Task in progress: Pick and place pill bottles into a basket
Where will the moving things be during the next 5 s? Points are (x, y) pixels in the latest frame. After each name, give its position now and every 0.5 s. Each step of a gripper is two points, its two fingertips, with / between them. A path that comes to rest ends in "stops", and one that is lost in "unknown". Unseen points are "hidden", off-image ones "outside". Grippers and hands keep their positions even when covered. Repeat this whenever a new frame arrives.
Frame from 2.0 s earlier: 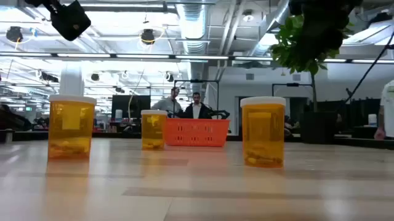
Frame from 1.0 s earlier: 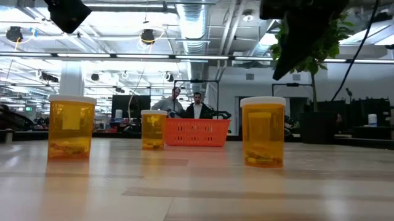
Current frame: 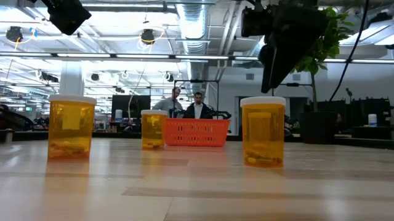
robot's left gripper: (89, 16)/outside (89, 16)/outside (91, 17)/outside (90, 27)/outside stops
robot's right gripper: (271, 89)/(263, 94) (270, 92)/(255, 93) (276, 106)/(258, 106) (268, 108)/(248, 107) (270, 118)/(249, 116) (268, 124)/(248, 122) (274, 141)/(255, 137) (270, 142)/(252, 138) (267, 142)/(253, 138) stops

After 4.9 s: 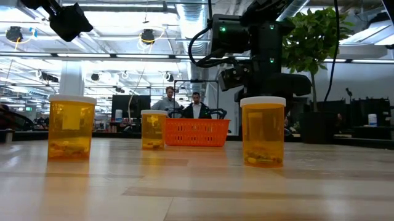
amber pill bottle with white cap: hidden hidden (246, 104) (234, 99) (222, 93) (212, 91) (210, 102) (210, 112) (211, 119) (213, 124) (213, 127)
robot's right gripper: (267, 142)/(255, 139) (263, 137)/(255, 136) (253, 111)/(245, 112) (236, 93)/(231, 94) (227, 94)/(222, 95) (214, 94)/(210, 94) (215, 106)/(210, 106) (220, 124)/(213, 123) (218, 128)/(211, 127) stops

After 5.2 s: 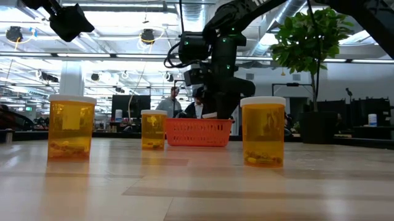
robot's left gripper: (92, 29)/outside (92, 29)/outside (92, 30)/outside (92, 30)/outside (92, 30)/outside (93, 30)/(74, 1) (97, 10)/outside (72, 16)/outside (86, 40)/(45, 5) (118, 39)/(88, 9) (116, 61)/(90, 35)
robot's right gripper: (219, 130)/(210, 128) (224, 130)/(213, 129) (223, 127)/(213, 126) (223, 121)/(212, 121) (231, 114)/(221, 115) (215, 66)/(213, 70) (227, 6)/(226, 20) outside outside outside outside

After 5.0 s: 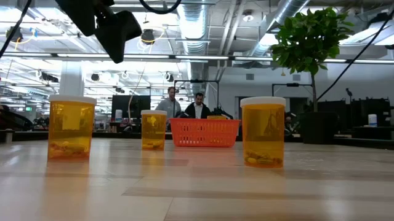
amber pill bottle with white cap: (71, 128) (71, 128) (71, 128) (71, 128) (71, 128) (71, 128) (71, 128) (71, 128) (71, 128) (75, 128) (94, 114)
robot's left gripper: (116, 61)/(90, 35) (112, 69)/(77, 49) (96, 80)/(47, 67) (98, 91)/(47, 83) (98, 94)/(42, 85) (100, 102)/(38, 95) (99, 112)/(36, 108) (101, 122)/(36, 120) (101, 125)/(37, 124) (96, 125)/(50, 124) (92, 125)/(57, 124)

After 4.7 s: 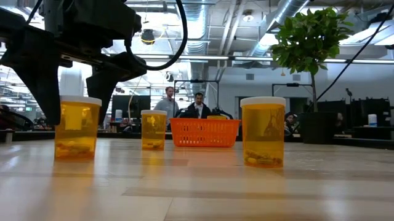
amber pill bottle with white cap: (77, 128) (105, 105) (134, 81) (166, 60) (182, 60) (182, 70) (185, 87) (188, 98) (188, 106) (187, 115) (189, 123)
robot's left gripper: (94, 125)/(54, 124) (95, 122)/(60, 121) (125, 99)/(101, 96) (174, 58)/(167, 52) (183, 60)/(183, 57) (183, 69)/(182, 67) (186, 88)/(183, 85) (190, 100)/(188, 97) (188, 104)/(185, 101) (189, 111)/(186, 110) (187, 123)/(184, 121)
robot's right gripper: outside/(311, 0) outside/(311, 1) outside/(313, 0) outside/(310, 4) (305, 10)/(303, 15) (295, 24)/(297, 25) (292, 29)/(294, 30) stops

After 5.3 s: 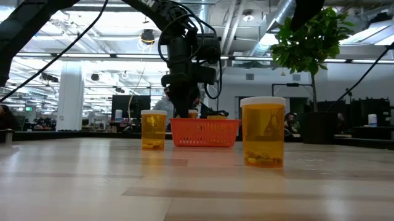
robot's left gripper: (188, 123)/(185, 122) (187, 123)/(183, 122) (186, 123)/(182, 122) (184, 123)/(179, 122) (182, 123)/(178, 122) (183, 122)/(178, 122) (183, 119)/(178, 119) (185, 113)/(179, 113) (166, 99)/(160, 96) (169, 54)/(169, 45) (157, 22)/(157, 3)
robot's right gripper: (291, 30)/(293, 32) (291, 30)/(293, 32) (293, 30)/(295, 32) (293, 30)/(295, 32) (293, 30)/(295, 32) (294, 29)/(295, 33) (294, 29)/(295, 33) (294, 29)/(295, 33) (296, 30)/(297, 33) (302, 26)/(302, 32) (307, 17)/(303, 27)

